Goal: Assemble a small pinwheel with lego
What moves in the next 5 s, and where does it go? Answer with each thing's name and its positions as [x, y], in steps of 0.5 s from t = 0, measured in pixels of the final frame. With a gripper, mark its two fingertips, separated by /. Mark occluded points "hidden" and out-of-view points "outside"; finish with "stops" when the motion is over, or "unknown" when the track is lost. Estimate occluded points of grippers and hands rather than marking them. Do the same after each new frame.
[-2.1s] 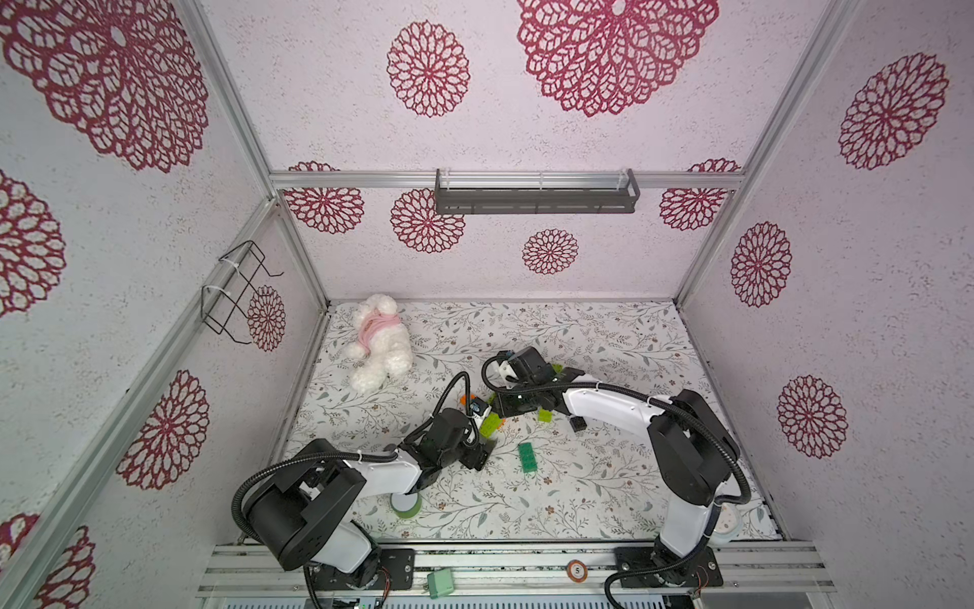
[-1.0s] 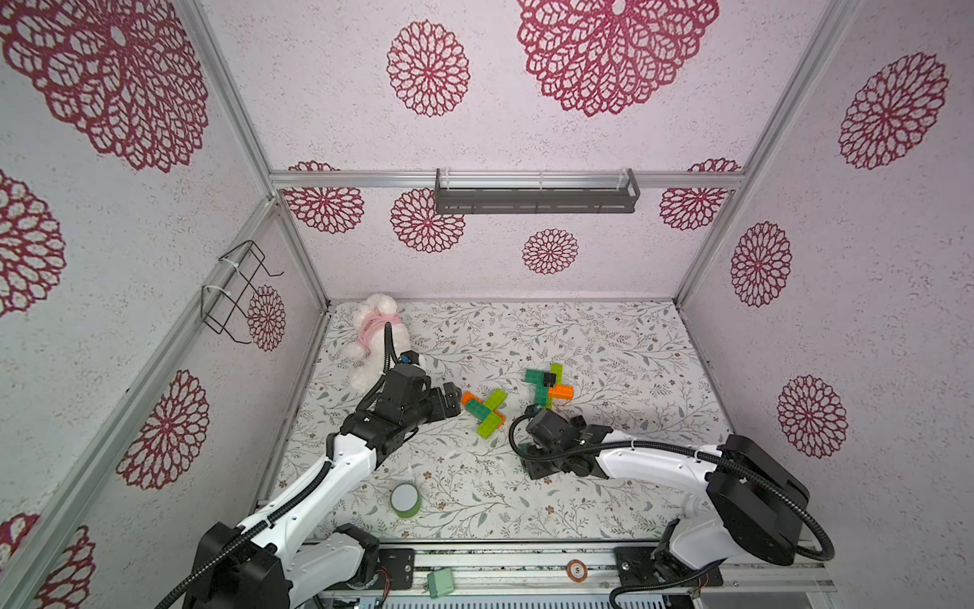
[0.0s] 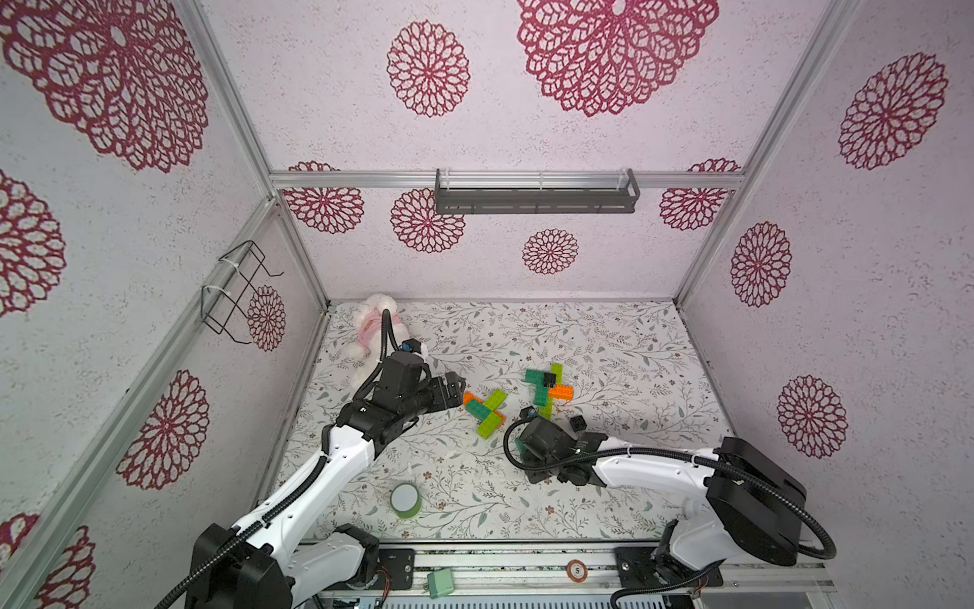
dark green lego brick: [525, 451] [519, 407] [507, 411] [502, 410] [499, 408] hidden hidden hidden hidden hidden [499, 413]
robot's left gripper: [429, 391]/[464, 382] [447, 394]/[477, 387] [458, 401]/[480, 395] [468, 403]/[481, 399] [492, 407]/[497, 405] stops
robot's right gripper: [525, 461]/[536, 456] [520, 422]/[530, 417] [510, 427]/[519, 421] [505, 426]/[514, 421] [504, 426]/[512, 419] [503, 426]/[510, 418] [501, 425]/[509, 417] [502, 426]/[509, 418] [501, 425]/[508, 417] [500, 427]/[509, 416] [503, 414]/[521, 400]

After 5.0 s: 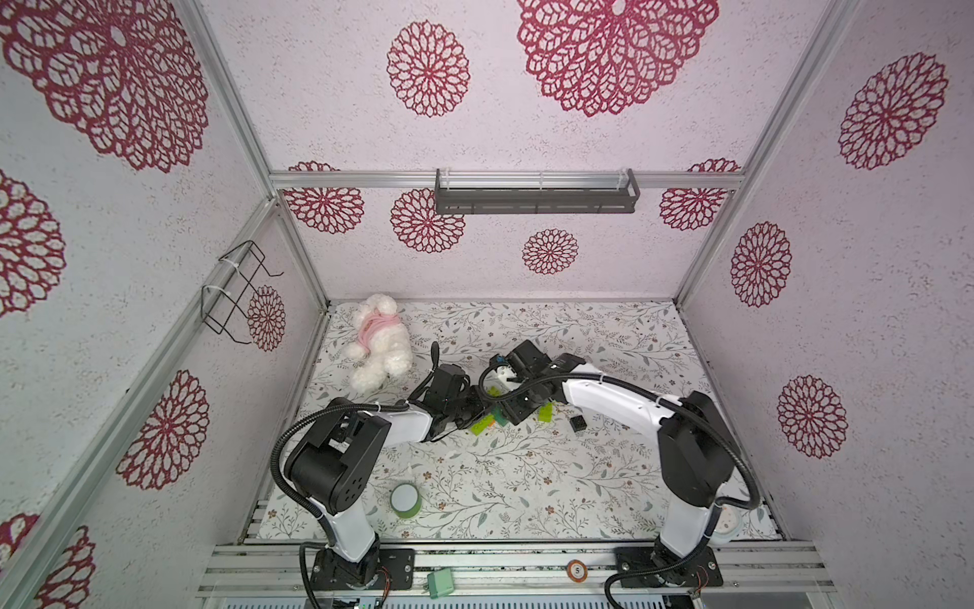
robot's left gripper: [494, 406]/[494, 405] [504, 375]/[507, 373] [444, 407]/[476, 398] [443, 406]/[475, 397] [429, 419]/[461, 410] [424, 427]/[456, 417] stops
robot's right gripper: [503, 414]/[521, 400] [567, 405]/[592, 403] [570, 422]/[588, 420] [574, 423]/[585, 421] [525, 405]/[535, 400] [491, 410]/[500, 403] [482, 406]/[490, 399] stops

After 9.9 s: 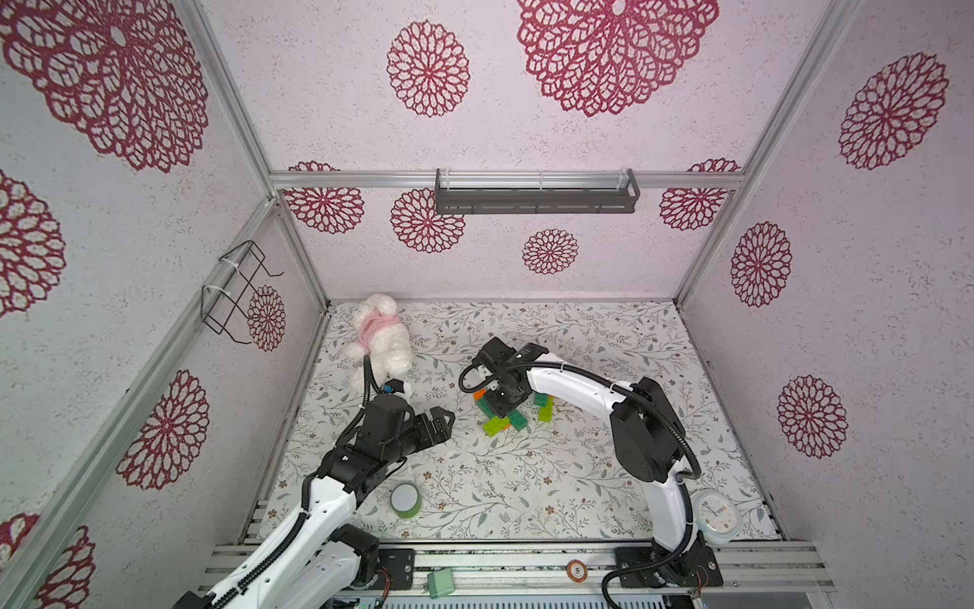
dark green lego brick: [516, 419] [517, 419] hidden hidden hidden hidden [487, 382] stops
small black lego brick: hidden [501, 408] [502, 408] hidden hidden [495, 400] hidden [485, 390] stops
robot's left gripper: [421, 429]/[453, 416] [437, 401]/[461, 389] [477, 377]/[480, 376] [481, 398]/[484, 396] [465, 426]/[470, 424] [464, 440]/[469, 438] [499, 430]/[503, 428] [476, 396]/[497, 393] [332, 410]/[368, 383] [307, 429]/[344, 404] [329, 402]/[366, 387]
robot's right gripper: [494, 411]/[506, 402] [511, 410]/[515, 408] [524, 432]/[525, 431] [522, 432]/[523, 431] [522, 422]/[524, 421] [504, 397]/[506, 397] [495, 379]/[496, 378] [518, 342]/[532, 337] [605, 373]/[647, 376] [643, 397]/[684, 409] [639, 386]/[677, 396]

